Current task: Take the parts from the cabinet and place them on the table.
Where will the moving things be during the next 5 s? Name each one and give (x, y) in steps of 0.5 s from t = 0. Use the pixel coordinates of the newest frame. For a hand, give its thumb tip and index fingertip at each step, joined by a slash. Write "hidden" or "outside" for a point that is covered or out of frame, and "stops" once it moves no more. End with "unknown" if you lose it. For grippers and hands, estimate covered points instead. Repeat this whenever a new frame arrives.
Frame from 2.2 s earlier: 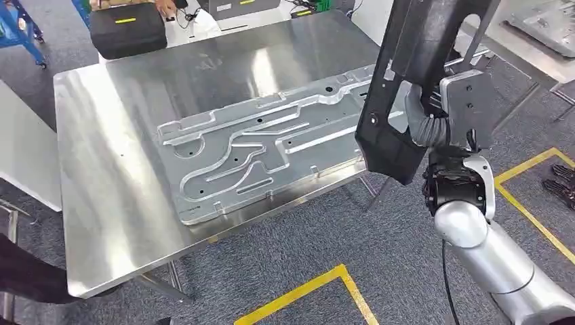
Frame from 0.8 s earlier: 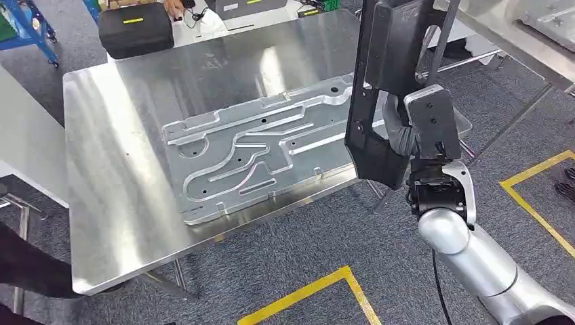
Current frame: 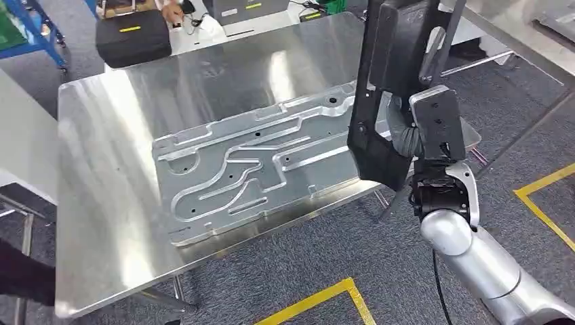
black plastic panel: (403, 60) (387, 60) (392, 71) (388, 70) (383, 69) (379, 68) (393, 72) (292, 76) (347, 107) (372, 135) (371, 151)
right robot hand: (394, 99)/(413, 81) (380, 99)/(398, 81) (388, 110)/(405, 92) (385, 110)/(402, 91) (382, 110)/(400, 90) (378, 110)/(397, 90) (391, 111)/(410, 92) (358, 117)/(352, 97) (372, 126)/(370, 106) (379, 144)/(380, 123) (381, 157)/(388, 121)
human hand (standing person) on the left: outside outside outside outside outside outside outside (61, 101)/(89, 105) (120, 129)/(149, 150) (116, 145)/(147, 171) (120, 124)/(153, 155)
human hand (standing person) on the right: outside outside outside outside outside (9, 189)/(19, 188) (86, 141)/(99, 144) (104, 134)/(117, 136) outside (115, 128)/(127, 133) outside
seated person's hand: (183, 16)/(179, 24) (152, 22)/(146, 33) (170, 19)/(165, 28) (190, 19)/(185, 28) (210, 18)/(205, 27) (230, 18)/(226, 27) (312, 19)/(306, 27) (330, 22)/(325, 30) (347, 26)/(343, 34) stops

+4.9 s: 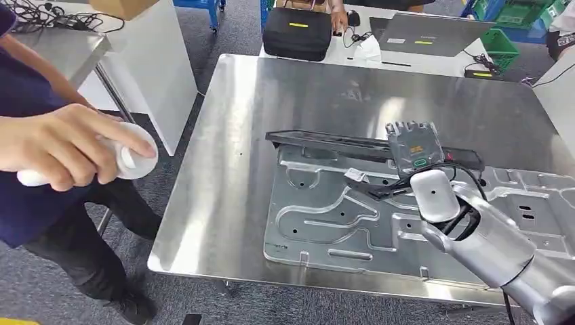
black plastic panel: (377, 151) (353, 153) (349, 165) (348, 160) (344, 162) (352, 164) (336, 153) (338, 132) (339, 110) (352, 93) (330, 77)
right robot hand: (385, 156)/(389, 127) (369, 159)/(385, 106) (365, 157)/(384, 106) (373, 151)/(385, 108) (411, 115)/(394, 107) (463, 116)/(438, 79) (468, 106)/(437, 65) (481, 109)/(450, 64) (487, 112)/(457, 64) (497, 121)/(471, 75) (502, 137)/(479, 97)
human hand (standing person) on the left: (121, 123)/(154, 154) (100, 118)/(139, 153) (38, 88)/(93, 132) outside outside outside outside outside outside (23, 2)/(39, 12) (27, 4)/(43, 16)
human hand (standing person) on the right: outside outside (117, 131)/(131, 136) (119, 133)/(133, 137) (119, 134)/(133, 137) (133, 129)/(146, 134) (121, 127)/(134, 130) (133, 112)/(144, 116) (142, 96)/(153, 100) (165, 77)/(176, 80) (155, 73)/(164, 77)
seated person's hand: (347, 24)/(341, 32) (345, 24)/(340, 32) (344, 24)/(340, 32) (344, 24)/(339, 32) (343, 25)/(339, 33) (356, 29)/(350, 37) (339, 20)/(333, 28) (341, 14)/(336, 22) (341, 7)/(337, 13) (356, 5)/(351, 12) outside

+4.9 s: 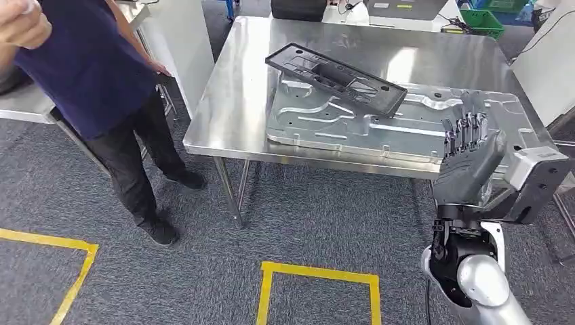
black plastic panel: (337, 79) (302, 70) (267, 61) (210, 64) (150, 76) (96, 100) (50, 128) (4, 155) hidden hidden hidden
right robot hand: (500, 133)/(477, 92) (509, 154)/(485, 117) (519, 175)/(492, 142) (517, 194)/(493, 168) (514, 212)/(492, 193) outside outside outside outside outside outside
human hand (standing person) on the right: (162, 72)/(171, 75) (126, 79)/(136, 82) (91, 85)/(102, 89) outside outside outside outside outside outside outside outside

